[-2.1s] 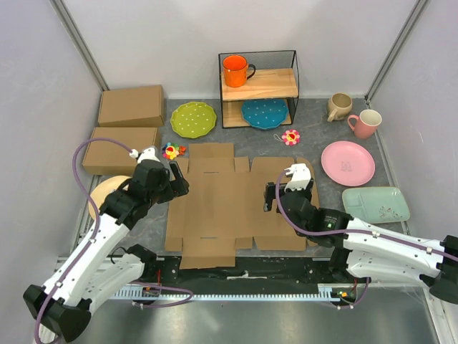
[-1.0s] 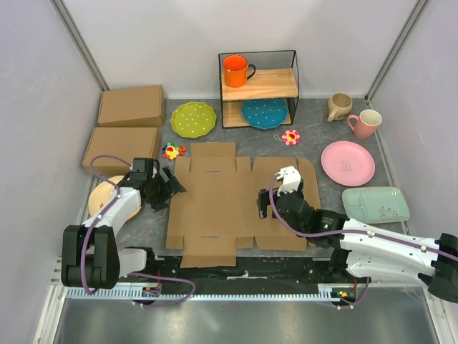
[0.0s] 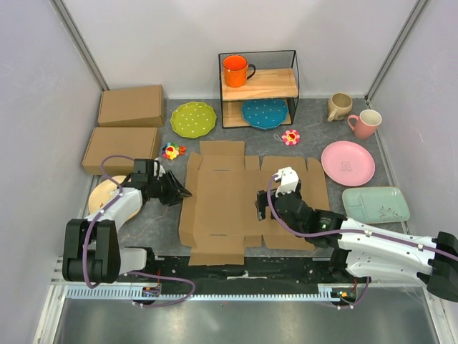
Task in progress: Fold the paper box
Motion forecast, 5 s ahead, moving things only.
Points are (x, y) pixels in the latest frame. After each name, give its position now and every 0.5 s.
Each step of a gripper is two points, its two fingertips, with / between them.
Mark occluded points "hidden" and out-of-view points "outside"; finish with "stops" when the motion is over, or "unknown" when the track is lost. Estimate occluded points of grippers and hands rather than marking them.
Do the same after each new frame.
brown cardboard box blank: (246, 203) (252, 189) (258, 172) (262, 156) (258, 140) (258, 168) (270, 186) (261, 191) (258, 193) stops
robot's left gripper: (186, 199)/(191, 195) (189, 201)/(196, 197) (197, 189)/(197, 189) (221, 142)/(221, 142) (213, 136)/(213, 136) (212, 153)/(212, 153) (236, 132)/(236, 132) (202, 121)/(217, 119) (188, 181)/(206, 166) (180, 232)/(194, 212) (197, 216)/(198, 214)
robot's right gripper: (256, 201)/(279, 194) (256, 202)/(279, 195) (256, 197)/(280, 190) (299, 148)/(326, 145) (365, 135)/(385, 133) (346, 138)/(370, 135) (342, 146)/(367, 142) (312, 152)/(341, 146) (286, 160)/(314, 153) (275, 168)/(303, 160) (274, 170)/(301, 162)

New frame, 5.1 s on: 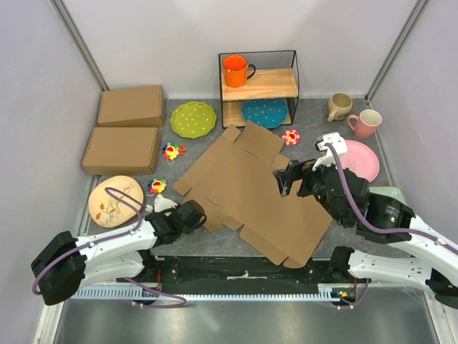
brown cardboard box blank: (258, 193) (258, 178) (242, 136) (257, 133) (270, 150) (266, 178) (258, 206) (251, 209) (257, 217) stops
robot's left gripper: (198, 216)/(198, 216) (205, 167)/(205, 167) (222, 124)/(222, 124) (204, 122)/(204, 122) (209, 121)/(209, 121) (213, 135)/(213, 135) (209, 163)/(209, 163) (205, 161)/(205, 161) (211, 171)/(211, 171) stops
robot's right gripper: (275, 169)/(302, 162) (286, 158)/(315, 152) (311, 145)/(340, 141) (306, 149)/(336, 145) (294, 164)/(323, 159) (284, 178)/(311, 175) (266, 207)/(290, 201) (261, 205)/(284, 199) (255, 173)/(281, 164) (246, 149)/(268, 137) (246, 149)/(265, 135)

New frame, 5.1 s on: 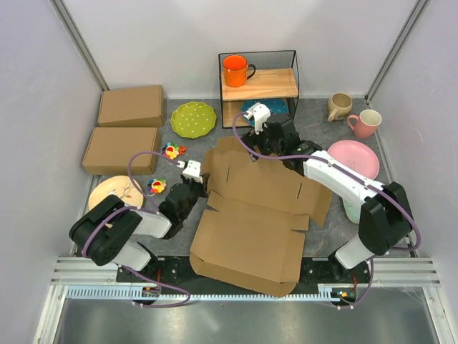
brown cardboard box blank: (256, 215) (255, 216) (240, 210) (233, 208) (236, 211) (241, 214) (242, 214) (243, 215) (243, 216) (244, 217) (245, 220)
robot's left gripper: (209, 172)/(209, 172) (207, 172)/(207, 172) (208, 169)/(208, 169) (190, 163)/(210, 165) (172, 155)/(193, 152) (173, 169)/(188, 165) (185, 167)/(198, 165) (202, 175)/(209, 175) (201, 184)/(213, 182) (214, 183)/(218, 183) (229, 199)/(234, 202)
robot's right gripper: (248, 148)/(266, 135) (246, 153)/(257, 143) (251, 151)/(252, 150) (262, 150)/(262, 150) (240, 156)/(240, 156) (251, 150)/(251, 150) (251, 154)/(251, 154) (251, 154)/(251, 154) (251, 155)/(251, 155) (251, 156)/(251, 156) (249, 159)/(249, 159)

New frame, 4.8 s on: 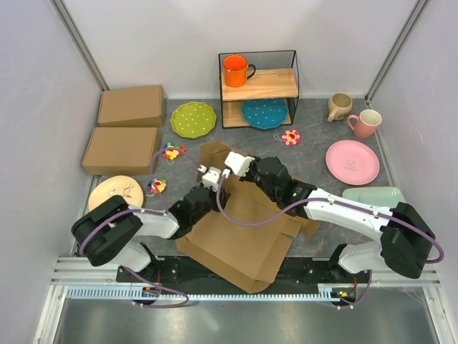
robot's left gripper: (226, 191)/(230, 193) (218, 192)/(233, 200) (203, 163)/(221, 169) (205, 144)/(223, 149) (210, 146)/(220, 147) (223, 158)/(223, 158) (196, 153)/(206, 153) (186, 169)/(199, 167) (193, 169)/(206, 168) (205, 169)/(207, 169) (212, 165)/(212, 165)

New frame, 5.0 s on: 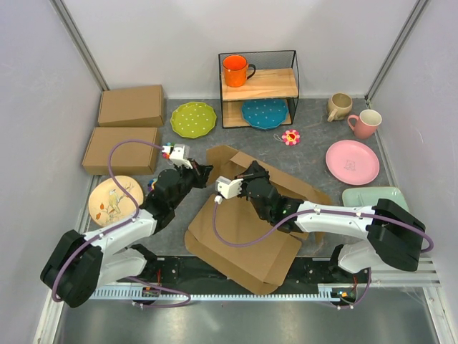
brown cardboard box blank: (253, 219) (253, 219) (253, 219) (253, 218) (254, 219) (258, 222) (261, 223) stops
robot's left gripper: (212, 165)/(212, 165) (197, 169)/(213, 170) (201, 166)/(214, 168) (214, 165)/(214, 165) (217, 176)/(217, 176) (223, 187)/(223, 187) (230, 191)/(230, 191) (223, 194)/(230, 196) (212, 189)/(222, 190) (230, 182)/(243, 187) (235, 172)/(247, 177)
robot's right gripper: (254, 161)/(254, 161) (254, 161)/(254, 161) (255, 162)/(255, 162) (255, 161)/(255, 161) (259, 159)/(259, 159) (259, 161)/(259, 161) (263, 168)/(263, 168) stops

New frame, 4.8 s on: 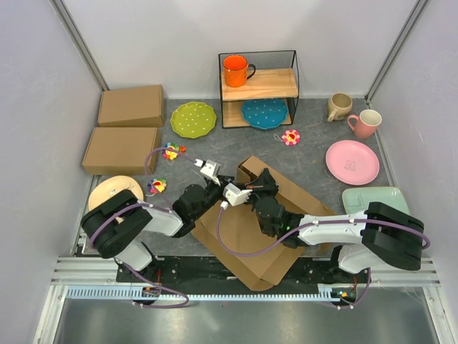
brown cardboard box blank: (262, 223) (262, 223) (262, 223) (262, 223) (262, 221) (261, 219) (258, 218) (255, 217) (254, 211) (253, 203) (254, 200)
robot's left gripper: (235, 176)/(248, 182) (239, 170)/(248, 176) (248, 163)/(250, 164) (249, 164)/(249, 164) (245, 161)/(245, 161) (240, 159)/(240, 159) (238, 159)/(238, 159) (234, 163)/(239, 165) (236, 164)/(236, 164) (219, 160)/(219, 160) (222, 156)/(222, 156)
robot's right gripper: (264, 169)/(264, 169) (264, 169)/(264, 169) (264, 169)/(264, 169) (264, 169)/(264, 169) (258, 177)/(266, 164) (256, 170)/(279, 153) (243, 154)/(262, 147) (250, 156)/(263, 152) (254, 157)/(270, 153) (304, 152)/(323, 155) (304, 171)/(320, 173)

